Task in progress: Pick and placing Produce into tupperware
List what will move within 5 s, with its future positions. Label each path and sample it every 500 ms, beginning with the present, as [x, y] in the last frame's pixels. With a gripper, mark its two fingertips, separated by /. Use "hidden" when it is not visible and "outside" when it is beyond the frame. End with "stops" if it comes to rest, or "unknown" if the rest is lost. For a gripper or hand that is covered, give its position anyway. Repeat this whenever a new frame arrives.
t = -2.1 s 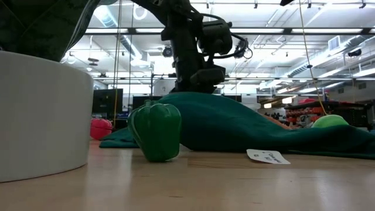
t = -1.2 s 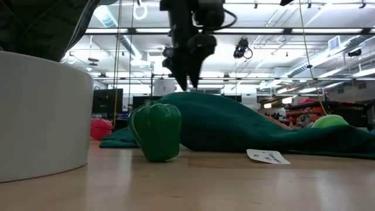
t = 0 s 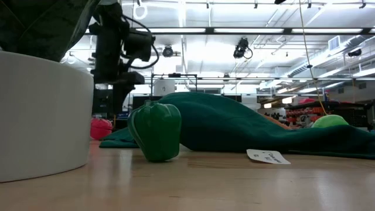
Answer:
red round toy fruit: [101, 129] [101, 129] [101, 129] [101, 129] [101, 129] [100, 129] [100, 129] [99, 129] [121, 107] [149, 81] [174, 66]
robot's left gripper: [95, 118]/[118, 117] [86, 128]/[116, 129] [92, 129]/[121, 128] [91, 135]/[121, 134] [90, 135]/[119, 135] [92, 135]/[117, 135] [93, 135]/[115, 135] [94, 135]/[115, 135] [99, 130]/[120, 129] [145, 93]/[162, 85] [172, 75]/[189, 61]

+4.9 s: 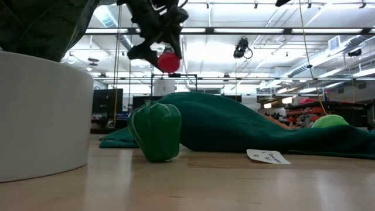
red round toy fruit: [168, 63] [197, 79] [220, 69] [224, 88] [227, 99] hidden hidden hidden hidden hidden hidden
robot's left gripper: [166, 73]/[183, 60] [196, 91]/[214, 74] [217, 82]/[234, 65] [221, 104]/[240, 92] [221, 111]/[238, 102] [220, 119]/[235, 113] [220, 124]/[233, 119] [221, 125]/[234, 120] [220, 125]/[236, 120] [214, 122]/[229, 116] [214, 83]/[227, 73]
robot's right gripper: outside/[277, 5] outside/[277, 4] outside/[281, 3] outside stops

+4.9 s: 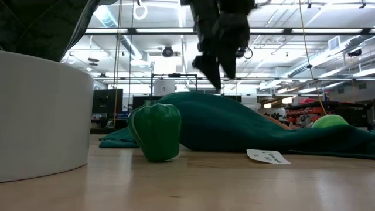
robot's left gripper: [218, 89]/[232, 80] [196, 79]/[206, 71] [195, 81]/[201, 77] [198, 90]/[203, 86] [187, 79]/[191, 75] [165, 39]/[168, 32] [144, 10]/[147, 2] [131, 8]/[133, 0] [130, 41]/[134, 34] [134, 43]/[137, 35] [133, 41]/[136, 34]
robot's right gripper: outside outside outside outside outside [254, 8]/[254, 21] [224, 46]/[226, 56] [211, 75]/[214, 83] [202, 88]/[206, 97] [195, 105]/[199, 111] [196, 118]/[199, 122]

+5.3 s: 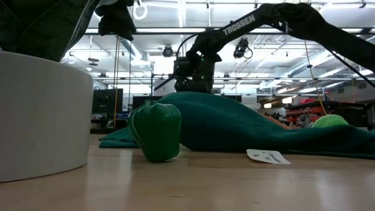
robot's left gripper: [133, 42]/[135, 34] [132, 43]/[135, 35] [132, 43]/[135, 35] [132, 43]/[134, 35] [131, 43]/[134, 35] [131, 43]/[134, 35] [128, 45]/[131, 38] [120, 39]/[122, 31] [108, 24]/[110, 16] stops
robot's right gripper: [198, 122]/[200, 125] [203, 131]/[205, 133] [202, 131]/[204, 133] [200, 124]/[202, 126] [201, 96]/[202, 99] [199, 81]/[199, 85] [208, 77]/[207, 82] [195, 80]/[195, 85] [209, 116]/[208, 119] [205, 116]/[205, 118] [205, 119]/[205, 120]

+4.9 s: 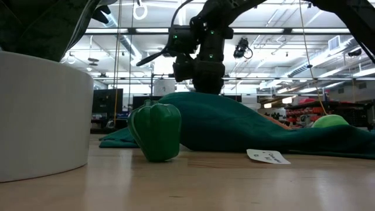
robot's left gripper: [108, 25]/[110, 17] [108, 25]/[110, 17] [108, 25]/[110, 17] [108, 25]/[111, 17] [113, 21]/[115, 12] stops
robot's right gripper: [204, 118]/[203, 119] [206, 120]/[205, 122] [211, 108]/[210, 111] [229, 55]/[230, 63] [295, 56]/[293, 67] [337, 70]/[323, 82] [336, 99]/[315, 108] [337, 124]/[315, 127] [337, 126]/[320, 129] [336, 126]/[322, 129] [336, 119]/[323, 122]

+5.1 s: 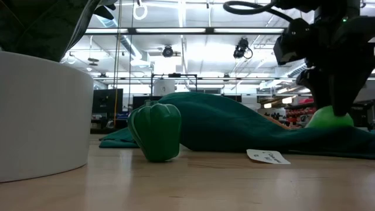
light green pear: [329, 124] [315, 91] [273, 68] [242, 74] [231, 88] hidden hidden hidden hidden hidden hidden
robot's right gripper: [337, 115]/[324, 119] [330, 75]/[315, 84] [277, 59]/[269, 68] [246, 62]/[243, 69] [231, 81]/[227, 87] [227, 99]/[224, 102] [229, 98]/[225, 102] [240, 80]/[235, 88] [263, 29]/[255, 48] [350, 42]/[324, 64] outside

